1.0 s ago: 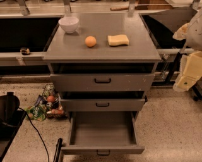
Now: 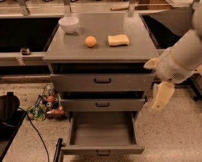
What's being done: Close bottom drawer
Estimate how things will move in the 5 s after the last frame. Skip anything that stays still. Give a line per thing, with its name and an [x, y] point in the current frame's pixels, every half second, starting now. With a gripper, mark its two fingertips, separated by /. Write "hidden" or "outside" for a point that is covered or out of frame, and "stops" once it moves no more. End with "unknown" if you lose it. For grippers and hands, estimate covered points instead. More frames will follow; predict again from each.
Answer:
robot gripper with yellow fingers: [144, 67]/[155, 109] [138, 75]/[149, 116] [131, 84]/[142, 123] [126, 98]/[138, 134] [121, 112]/[134, 145] [120, 115]/[133, 147] [119, 123]/[131, 154] [121, 134]/[129, 156] [123, 144]/[128, 159] [123, 151]/[125, 155] [123, 156]/[125, 158]

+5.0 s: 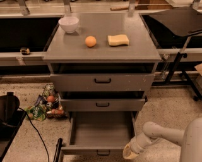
grey drawer with black handle: [103, 133] [103, 133] [103, 133] [103, 132] [103, 132] [103, 128] [103, 125] [103, 125] [103, 124] [103, 123] [103, 122]
robot gripper with yellow fingers: [123, 156]/[125, 158] [124, 159]/[125, 161] [125, 160]/[126, 161] [126, 158]/[127, 160] [127, 157]/[128, 159] [125, 145]/[135, 161] [125, 140]/[136, 161] [126, 142]/[132, 158] [127, 142]/[129, 147] [128, 141]/[129, 143] [128, 139]/[129, 141]

